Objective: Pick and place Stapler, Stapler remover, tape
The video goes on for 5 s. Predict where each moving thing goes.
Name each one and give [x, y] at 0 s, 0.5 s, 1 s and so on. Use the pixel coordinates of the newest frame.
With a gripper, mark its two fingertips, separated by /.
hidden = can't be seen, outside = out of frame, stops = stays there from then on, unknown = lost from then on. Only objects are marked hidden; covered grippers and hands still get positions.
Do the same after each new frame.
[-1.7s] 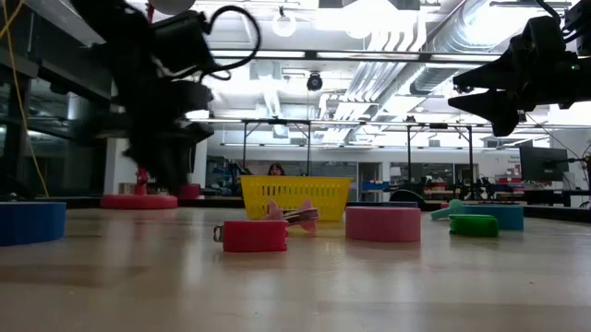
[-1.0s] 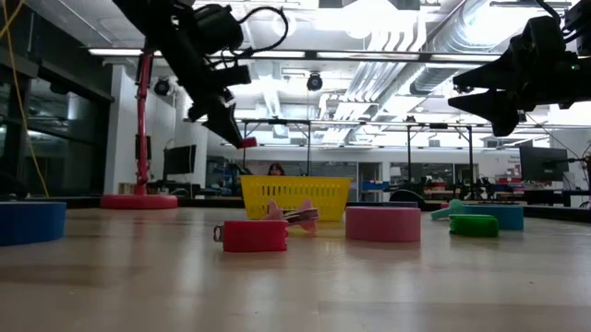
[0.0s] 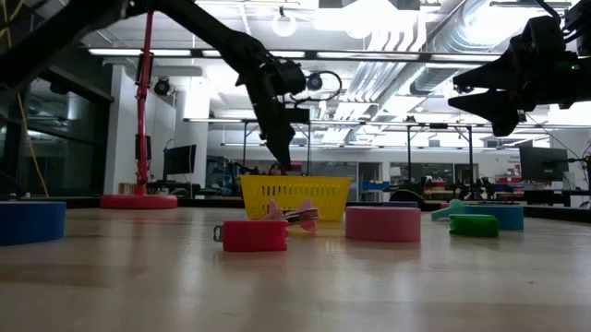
dark blue tape roll: [26, 223] [26, 223] [26, 223] [26, 223] [26, 223] [26, 223] [26, 224] [28, 224] [29, 225] [29, 225] [62, 205]
robot's left gripper: [286, 168]/[287, 169] [286, 178]/[287, 179] [276, 166]/[278, 168] [218, 142]/[215, 140] [146, 146]/[142, 142] [103, 155]/[99, 149] [67, 184]/[68, 178] [29, 207]/[28, 203] [42, 207]/[38, 197] [16, 229]/[7, 223] [50, 224]/[47, 223]

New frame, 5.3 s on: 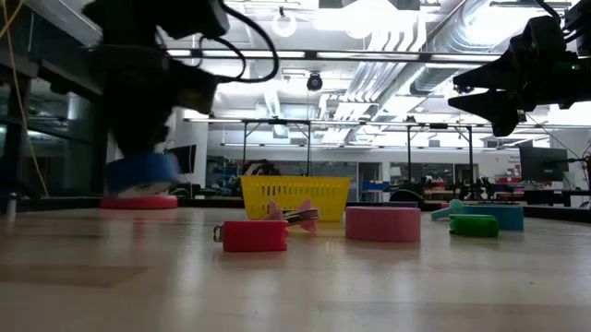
dark blue tape roll: [141, 176] [213, 153] [269, 146] [299, 159] [318, 169] [324, 176] hidden hidden hidden hidden hidden
robot's left gripper: [150, 188]/[149, 187] [233, 149]/[233, 149] [265, 145]/[266, 145] [304, 159]/[303, 160] [325, 168]/[324, 170] [324, 169]/[322, 172] [318, 168]/[313, 173] [334, 162]/[332, 164] [336, 177]/[336, 177] [331, 186]/[331, 186] [298, 145]/[298, 145]

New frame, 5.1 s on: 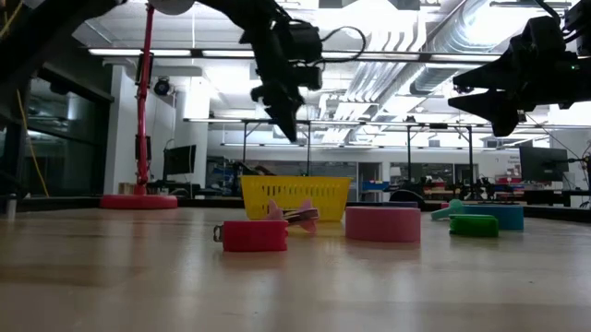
light pink staple remover: [291, 217] [291, 217] [291, 217] [291, 217] [291, 217] [290, 217] [290, 217] [291, 212] [298, 171] [296, 161] hidden
robot's left gripper: [293, 141]/[293, 141] [250, 138]/[250, 138] [232, 143]/[232, 143] [270, 138]/[248, 142] [296, 188]/[247, 199] [299, 215]/[250, 223] [293, 225]/[249, 229] [296, 229]/[273, 230] [304, 159]/[294, 159] [290, 165]/[288, 166] [295, 178]/[291, 180]

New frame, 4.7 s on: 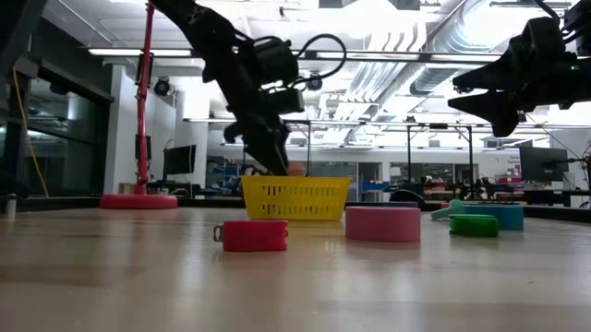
robot's left gripper: [289, 176]/[286, 178] [295, 178]/[291, 180] [302, 174]/[294, 178] [297, 165]/[286, 169] [261, 143]/[251, 142] [251, 140]/[240, 135] [238, 137]/[228, 129] [254, 157]/[236, 142] [262, 201]/[234, 187] [272, 215]/[254, 208] [271, 238]/[254, 241]

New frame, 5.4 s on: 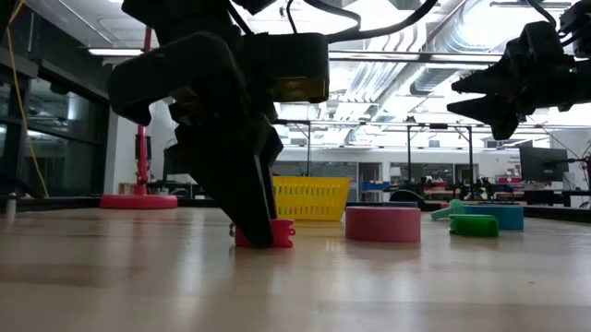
red mini stapler with metal ring: [263, 233] [290, 164] [299, 136] [289, 140] [289, 156] [296, 160] [307, 171] hidden hidden hidden hidden
robot's left gripper: [265, 247]/[257, 251] [291, 177]/[288, 176] [305, 136]/[306, 136] [291, 142]/[291, 144] [291, 156]/[289, 159] [299, 162]/[299, 163] [310, 172]/[312, 171] [303, 176]/[309, 174] [298, 158]/[303, 157] [308, 112]/[310, 112] [237, 95]/[236, 94]

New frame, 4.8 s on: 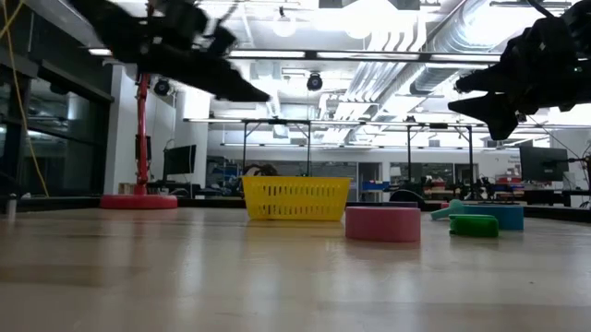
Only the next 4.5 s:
robot's left gripper: [273, 99]/[274, 98] [204, 87]/[205, 86] [187, 104]/[188, 100] [180, 86]/[179, 80] [164, 108]/[164, 100] [164, 115]/[162, 108] [161, 127]/[151, 126] [163, 109]/[151, 108] stops

